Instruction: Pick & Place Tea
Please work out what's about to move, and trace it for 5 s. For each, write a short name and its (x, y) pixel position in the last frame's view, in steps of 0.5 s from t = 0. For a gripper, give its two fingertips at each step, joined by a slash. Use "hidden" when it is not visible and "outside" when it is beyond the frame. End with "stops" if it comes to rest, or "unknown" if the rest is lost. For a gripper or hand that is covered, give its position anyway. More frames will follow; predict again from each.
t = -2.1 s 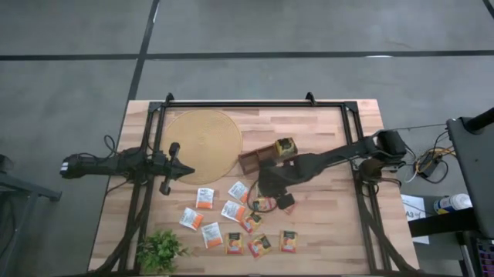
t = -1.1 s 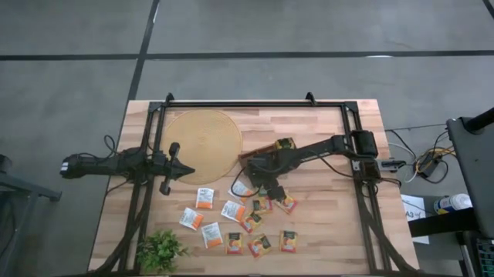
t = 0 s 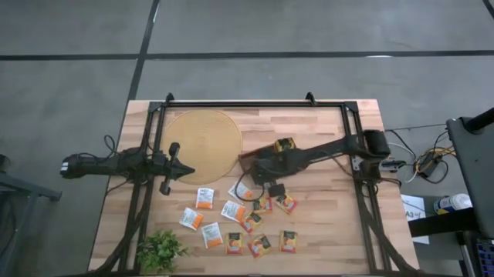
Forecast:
yellow tea bag: hidden (276, 153) (286, 152) (288, 153) (288, 153) (286, 152) (286, 151) (286, 151) (288, 152) (289, 152) (286, 150)
robot's right gripper: (262, 173)/(262, 173) (279, 149)/(279, 149) (290, 146)/(290, 146) (287, 149)/(287, 149) (288, 147)/(288, 147) (286, 149)/(286, 149) (286, 150)/(286, 150) (288, 148)/(287, 143) (288, 150)/(287, 144) (286, 149)/(286, 148) (283, 144)/(283, 144)

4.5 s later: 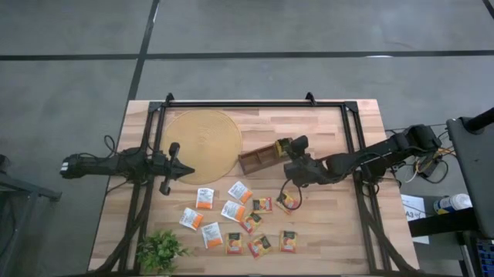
robot's right gripper: (286, 149)/(286, 148) (283, 144)/(283, 144) (284, 147)/(284, 147) (283, 145)/(283, 145) (283, 148)/(283, 148) (283, 149)/(283, 149) (283, 137)/(283, 137) (280, 139)/(280, 139) (270, 173)/(270, 173) (264, 182)/(264, 181) (280, 197)/(277, 193)

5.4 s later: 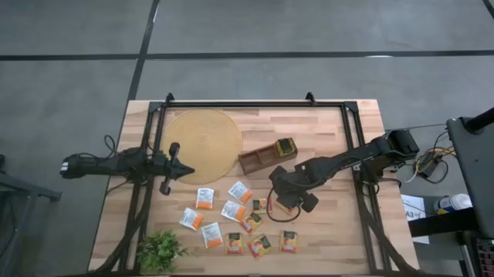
yellow tea bag: (286, 203) (286, 203) (286, 203) (286, 203) (286, 202) hidden hidden (272, 178) hidden hidden hidden
robot's right gripper: (288, 199)/(281, 192) (285, 201)/(277, 195) (282, 199)/(274, 193) (284, 198)/(276, 193) (282, 198)/(280, 197) (279, 188)/(279, 188) (275, 171)/(275, 171) (275, 167)/(275, 167) (277, 186)/(273, 180) (273, 189)/(269, 182) (273, 186)/(268, 179)

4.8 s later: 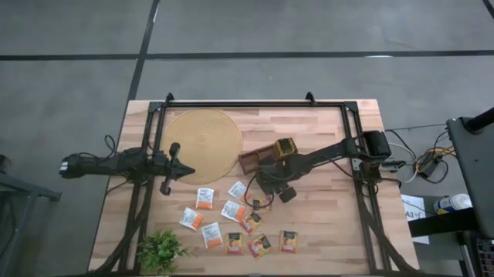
robot's right gripper: (272, 186)/(267, 179) (270, 187)/(266, 180) (271, 186)/(268, 182) (275, 187)/(271, 180) (279, 186)/(275, 179) (280, 185)/(276, 177) (279, 183)/(277, 179) (280, 177)/(280, 177) (286, 169)/(286, 169) (274, 161)/(274, 161) (270, 159)/(270, 159)

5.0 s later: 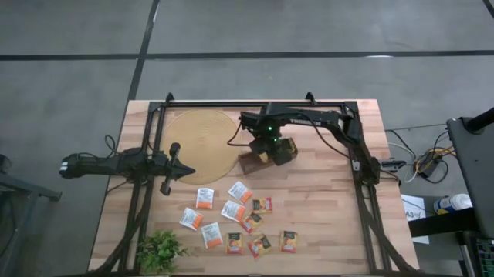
robot's right gripper: (270, 159)/(270, 159) (272, 160)/(272, 160) (271, 162)/(270, 160) (273, 160)/(270, 154) (279, 180)/(276, 176) (275, 172)/(275, 172) (275, 180)/(275, 180) (268, 194)/(267, 193) (262, 200)/(257, 196) (257, 204)/(250, 201) (252, 210)/(246, 207)

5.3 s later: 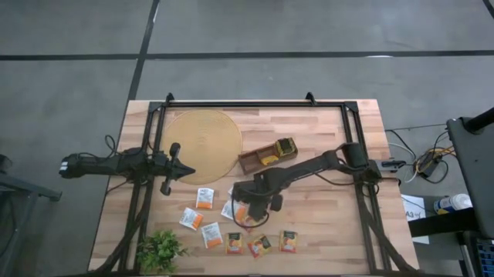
robot's right gripper: (254, 205)/(247, 203) (259, 203)/(253, 202) (257, 205)/(252, 204) (256, 206)/(251, 204) (258, 205)/(254, 204) (255, 203)/(255, 203) (253, 196)/(253, 196) (256, 200)/(251, 197) (261, 203)/(254, 200) stops

